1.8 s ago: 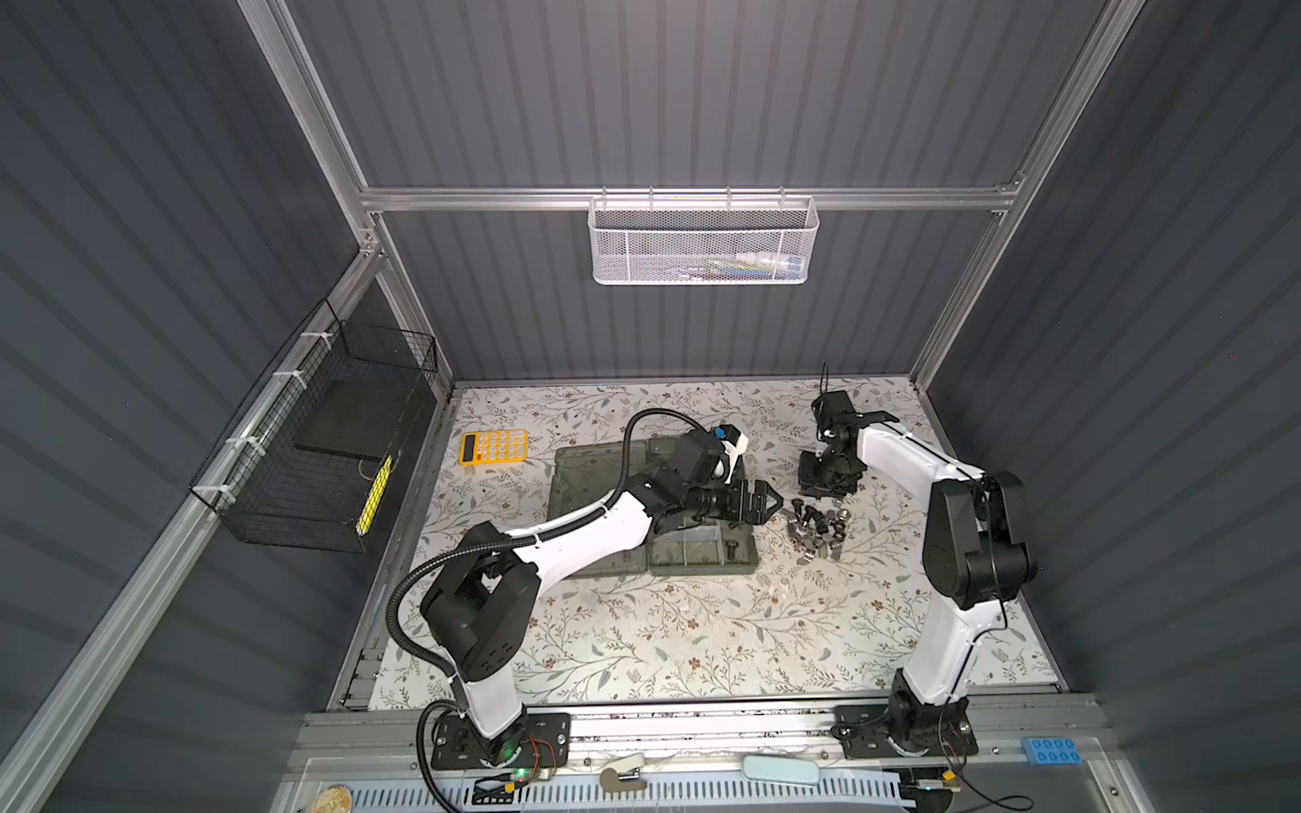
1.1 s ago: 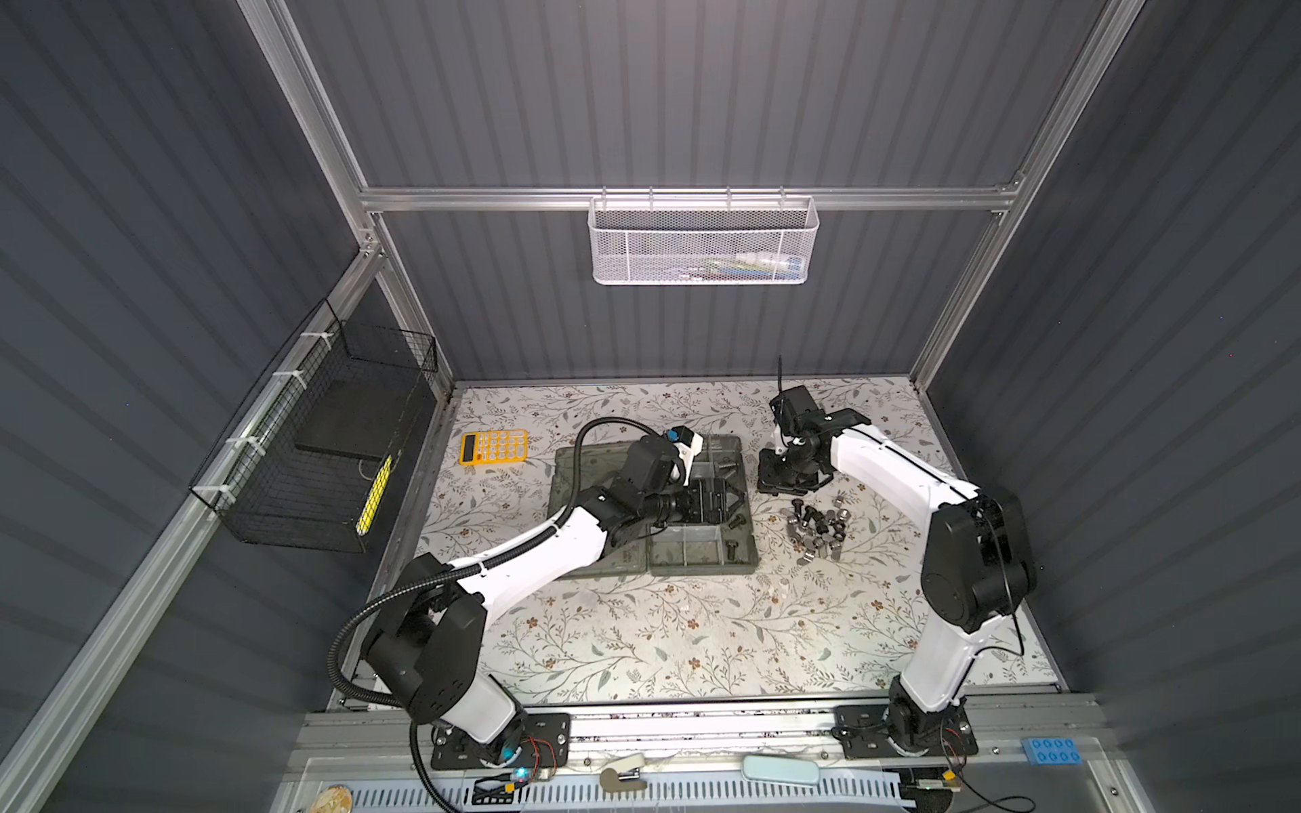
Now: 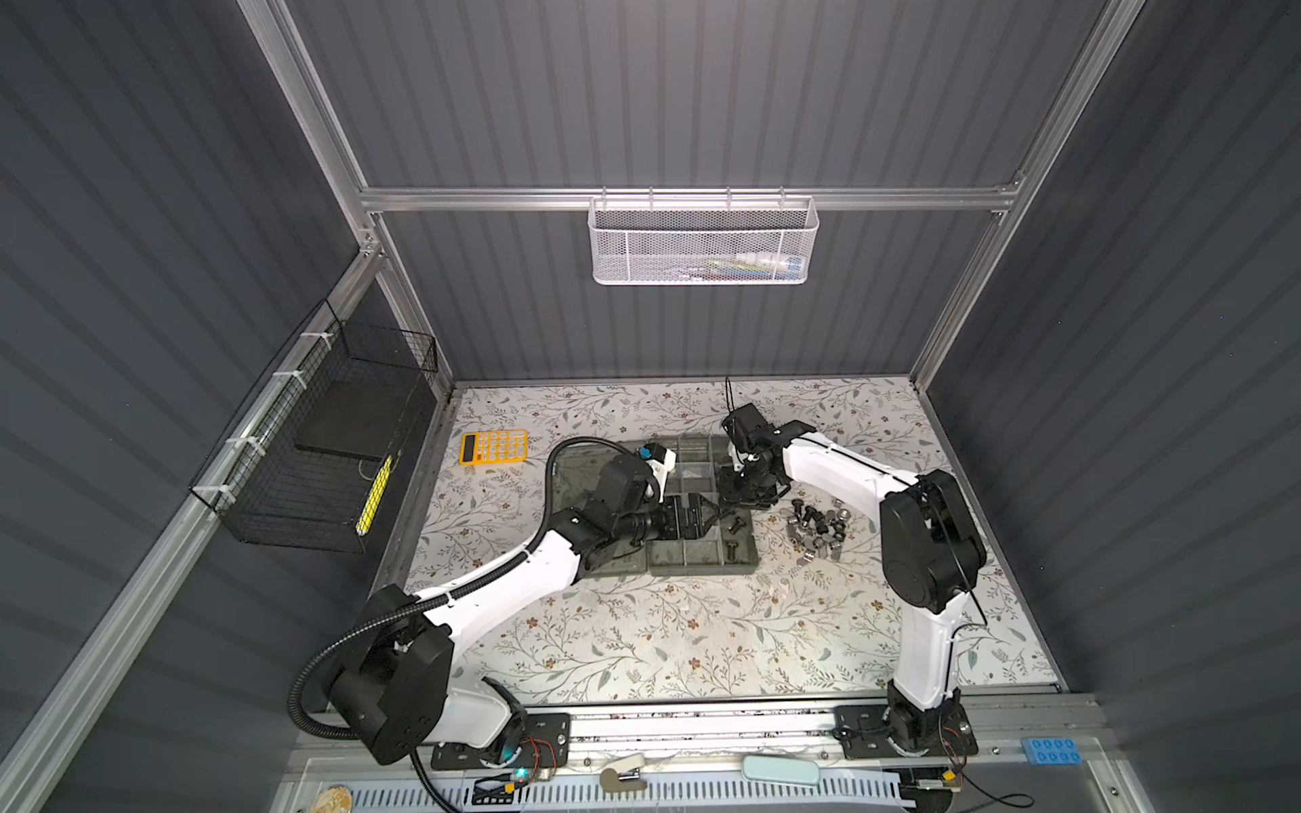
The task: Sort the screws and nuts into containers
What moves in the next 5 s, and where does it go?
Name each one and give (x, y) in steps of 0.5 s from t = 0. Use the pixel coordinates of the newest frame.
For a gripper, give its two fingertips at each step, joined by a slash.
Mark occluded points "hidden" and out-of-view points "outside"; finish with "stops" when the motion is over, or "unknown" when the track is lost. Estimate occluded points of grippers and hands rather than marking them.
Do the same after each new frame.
robot's left gripper: (678, 514)/(719, 512) (676, 513)/(718, 511) (677, 509)/(719, 506) (708, 500)/(750, 500) (727, 504)/(768, 505) (728, 506)/(770, 507) (728, 507)/(770, 507) (730, 508)/(771, 509) (729, 510)/(770, 511) (727, 508)/(768, 508) (719, 498)/(761, 498)
robot's right gripper: (719, 505)/(740, 506) (718, 503)/(743, 505) (718, 475)/(759, 478) (765, 467)/(812, 476) (787, 497)/(816, 503) (785, 497)/(804, 501) (787, 504)/(799, 506) (779, 509)/(793, 512) (780, 511)/(790, 513) (781, 510)/(786, 511) (774, 492)/(779, 493)

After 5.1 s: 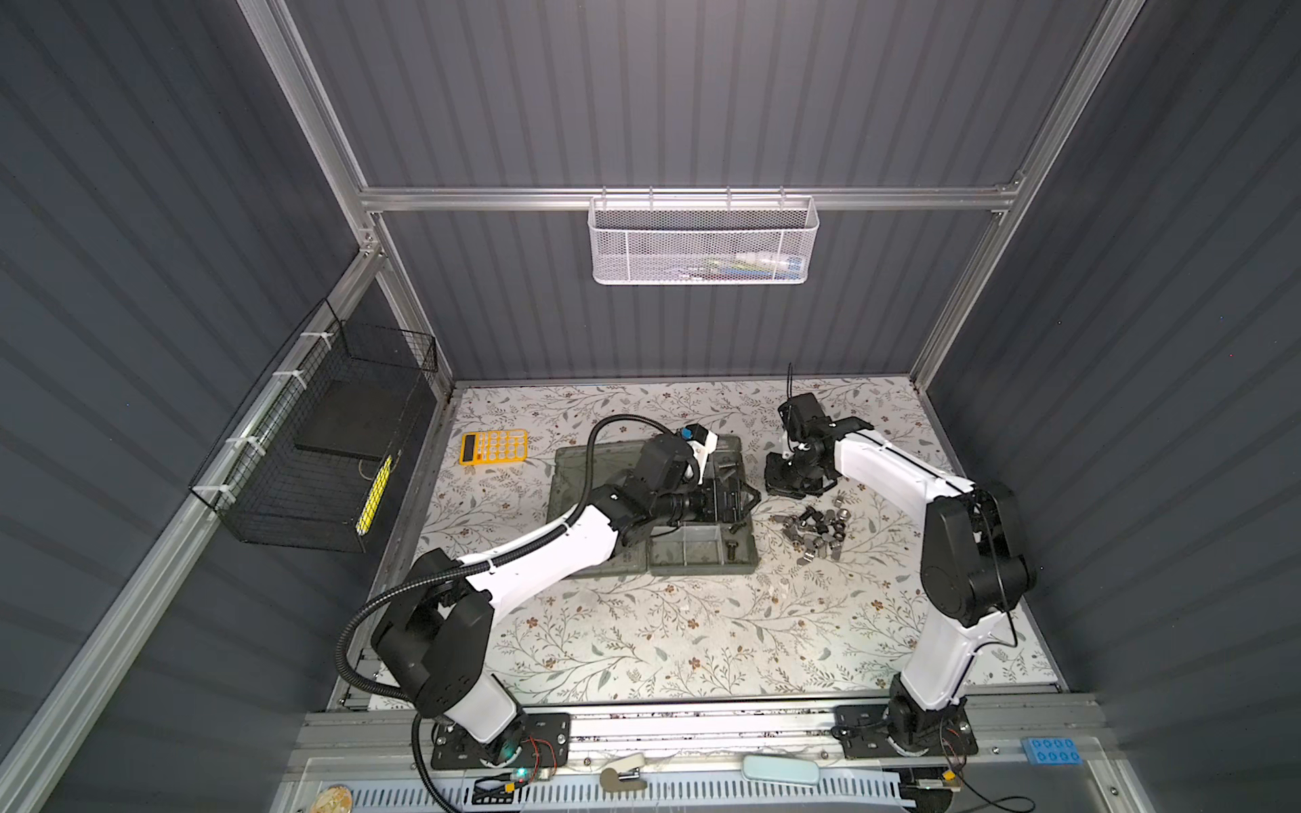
black bolt: (773, 492) (744, 500) (732, 524) (732, 528) (732, 529) (732, 530) (732, 530) (732, 530) hidden hidden hidden
robot's left gripper: (716, 497)/(759, 497) (694, 501)/(737, 501) (677, 519)/(721, 519) (675, 521)/(718, 521) (675, 521)/(718, 521) (675, 521)/(718, 521) (677, 515)/(721, 514) (696, 509)/(740, 511) (717, 512)/(762, 514) (738, 515)/(780, 517) (747, 517)/(788, 520)
robot's right gripper: (770, 491)/(775, 492) (740, 503)/(745, 503) (727, 527)/(732, 527) (723, 532)/(733, 533) (719, 532)/(735, 533) (721, 523)/(743, 524) (727, 510)/(753, 511) (755, 497)/(796, 501) (792, 504)/(841, 516) (799, 516)/(840, 527) (795, 510)/(821, 518)

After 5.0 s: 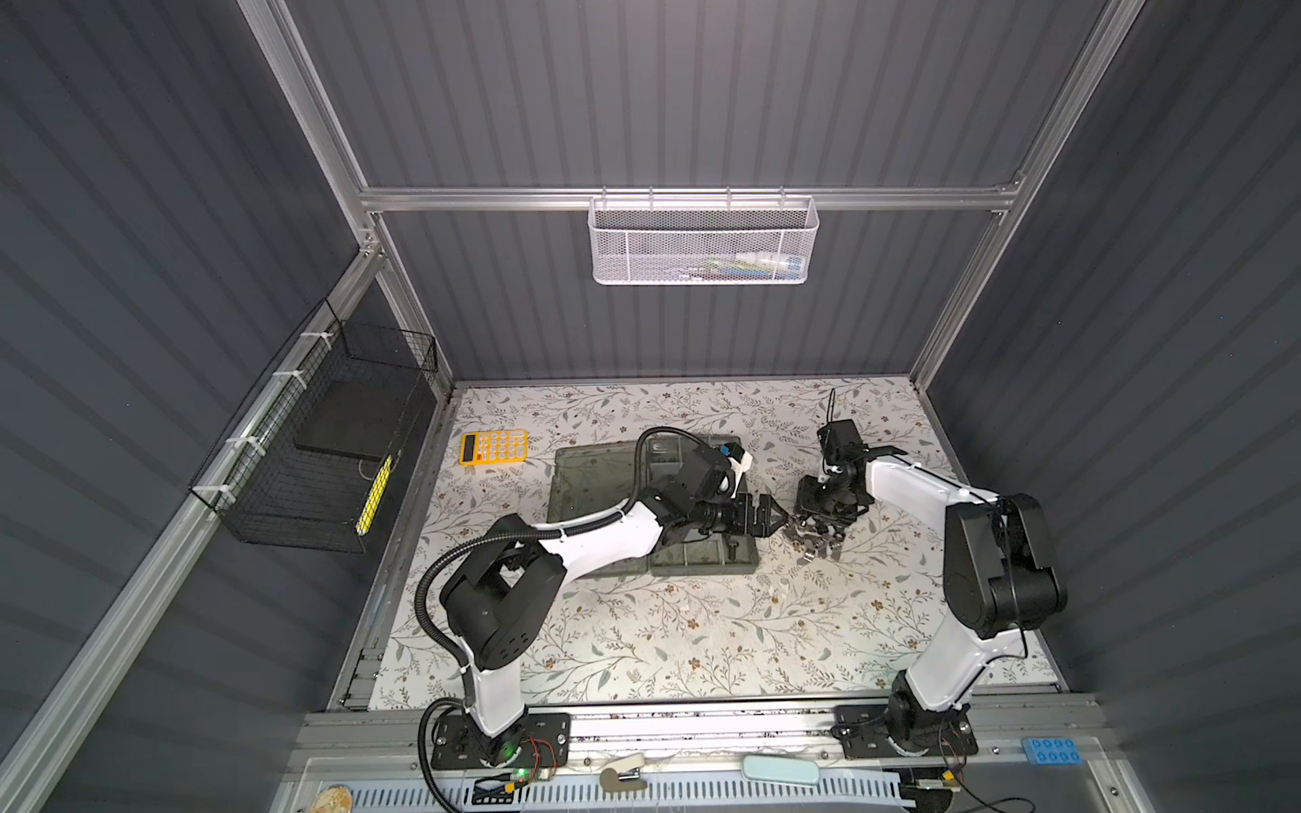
black bolt: (811, 514) (811, 514) (811, 514) (811, 514) (811, 514) (810, 514) (801, 513) (795, 509) (790, 503) (785, 495) (757, 495)
robot's left gripper: (747, 517)/(788, 520) (748, 518)/(788, 521) (747, 518)/(788, 521) (745, 521)/(785, 523) (744, 522)/(784, 524) (743, 523)/(783, 525) (743, 523)/(783, 525) (740, 524)/(781, 527) (740, 523)/(780, 525) (727, 510)/(768, 512) (705, 510)/(746, 510)
robot's right gripper: (795, 510)/(821, 518) (794, 506)/(816, 513) (789, 497)/(808, 503) (790, 496)/(809, 502) (792, 498)/(812, 504) (795, 509)/(815, 514) (791, 513)/(812, 517) (790, 511)/(807, 514) (790, 508)/(807, 511) (790, 493)/(807, 496) (752, 491)/(768, 493)

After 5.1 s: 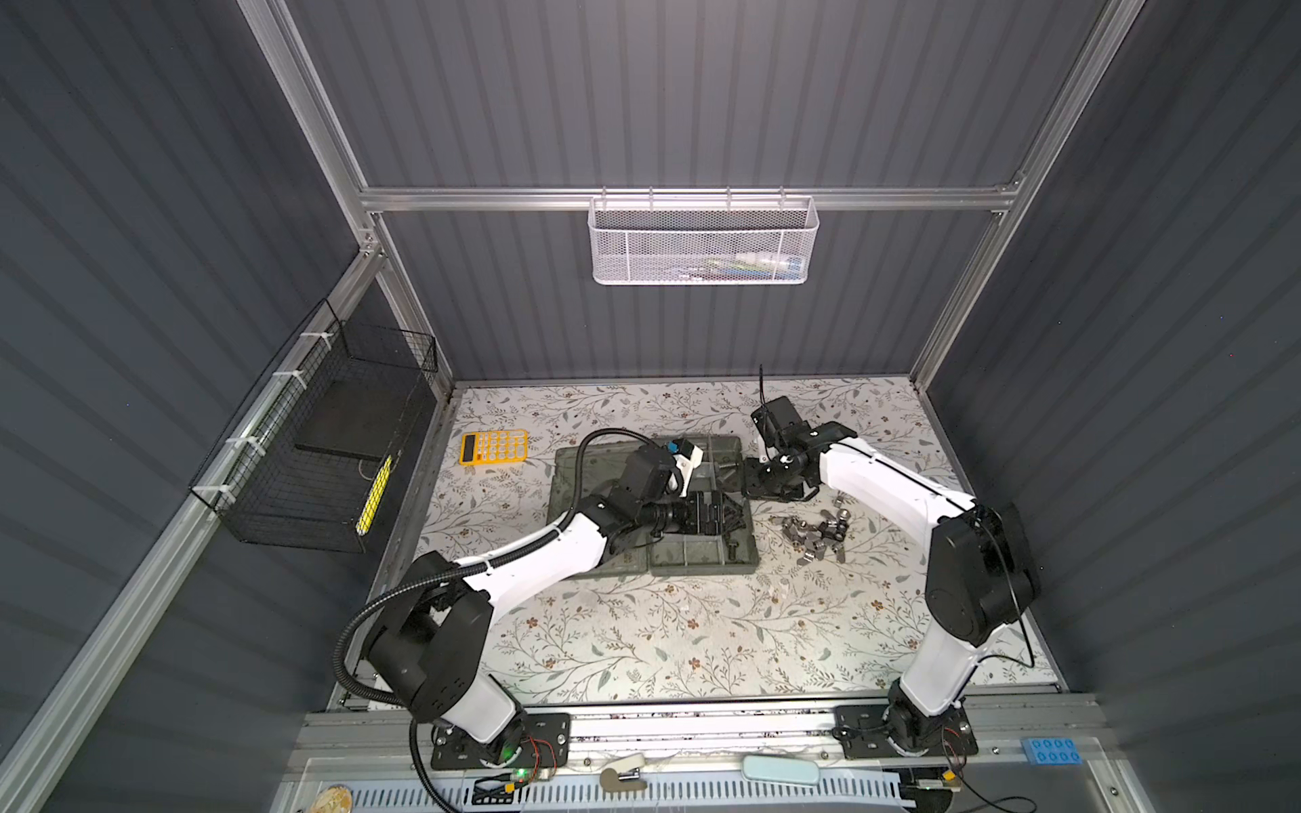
black bolt: (748, 496) (732, 514) (731, 521) (730, 518) hidden hidden (730, 518) stops
robot's left gripper: (702, 513)/(742, 513) (688, 520)/(728, 520) (684, 521)/(725, 520) (681, 524)/(722, 520) (700, 516)/(744, 514) (726, 501)/(771, 503) (754, 499)/(795, 502) (764, 504)/(804, 507) (766, 505)/(805, 508) (765, 505)/(804, 509) (741, 487)/(780, 488)
robot's right gripper: (744, 492)/(760, 493) (724, 514)/(742, 514) (722, 522)/(744, 522) (723, 506)/(753, 507) (754, 495)/(801, 500) (812, 504)/(856, 520) (829, 530)/(856, 542) (834, 532)/(855, 541) (836, 533)/(848, 537) (839, 534)/(848, 538) (833, 511)/(842, 514)

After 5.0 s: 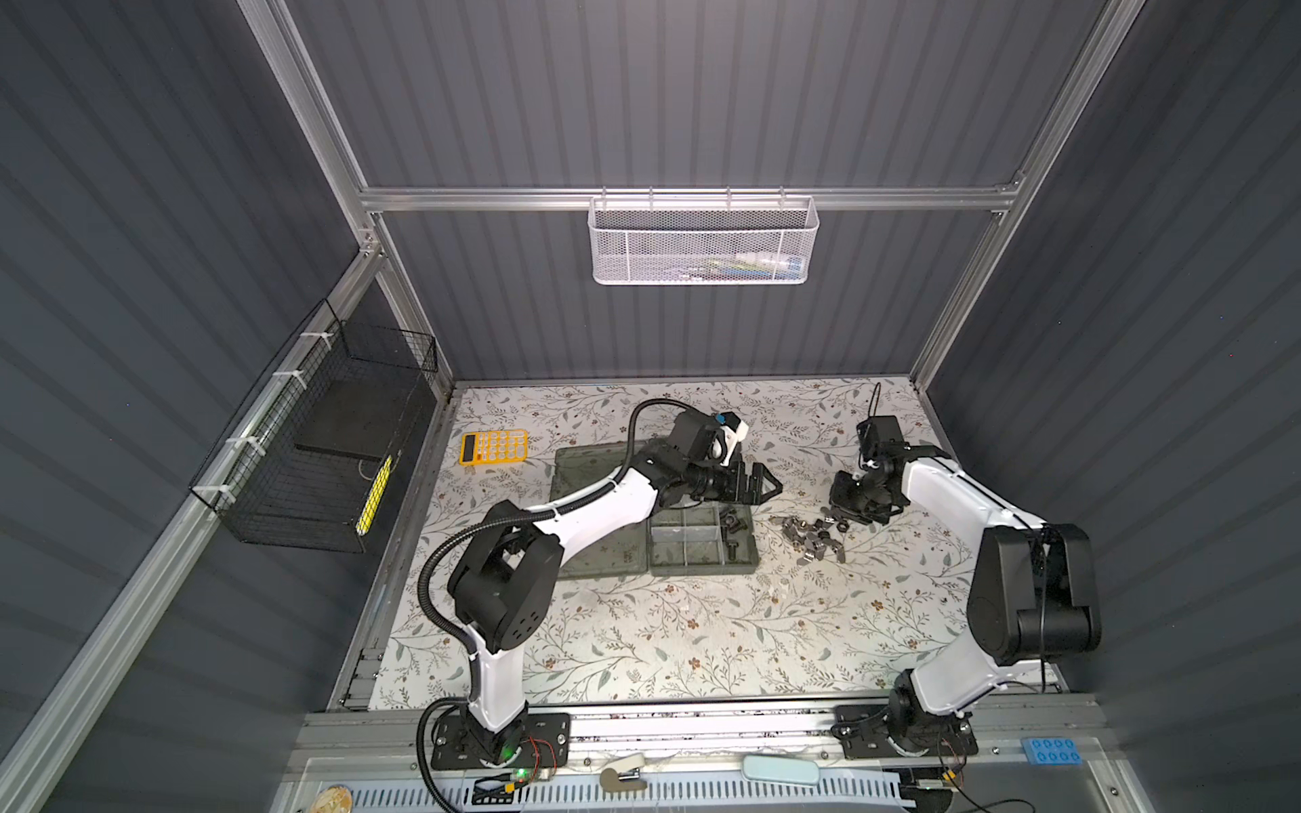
black hex nut: (833, 512) (792, 490) (741, 498) (712, 519) (697, 536) (697, 551) (697, 551) (697, 551) (698, 548) (701, 535) (701, 531)
robot's left gripper: (741, 487)/(780, 488) (710, 489)/(749, 488) (659, 499)/(696, 491) (644, 503)/(680, 493) stops
robot's right gripper: (833, 511)/(842, 514) (788, 479)/(797, 482) (734, 491)/(743, 493) (702, 521)/(711, 521) (693, 532)/(706, 532) (693, 532)/(715, 533) (742, 509)/(764, 512) (742, 521)/(756, 523) (742, 510)/(748, 511) (747, 498)/(752, 500) (744, 490)/(756, 493)

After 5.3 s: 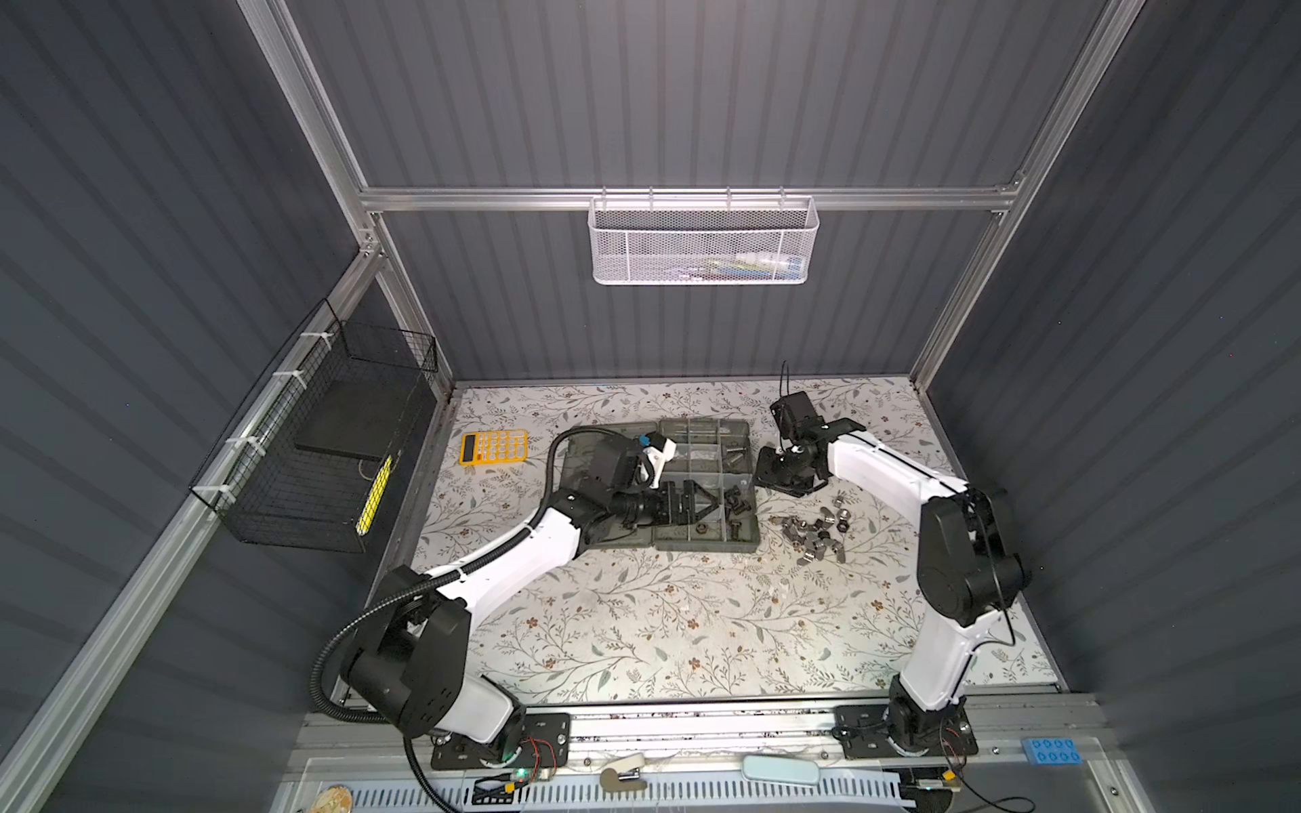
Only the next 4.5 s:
black hex nut: (842, 524) (842, 524) (842, 524) (842, 524) (842, 524) (842, 518) (819, 504) (760, 494) (715, 506) (704, 516)
robot's left gripper: (681, 508)/(718, 504) (725, 513)/(764, 516) (752, 508)/(792, 512) (753, 512)/(792, 516) (758, 505)/(797, 509) (757, 505)/(797, 510) (741, 506)/(780, 508) (680, 494)/(718, 490) (646, 517)/(684, 509) (640, 524)/(678, 514)
robot's right gripper: (755, 481)/(776, 487) (820, 513)/(850, 526) (839, 524)/(863, 535) (838, 525)/(855, 533) (839, 523)/(851, 528) (841, 517)/(850, 521) (814, 500)/(823, 504) (754, 487)/(763, 489) (706, 505)/(715, 507) (694, 520)/(708, 521)

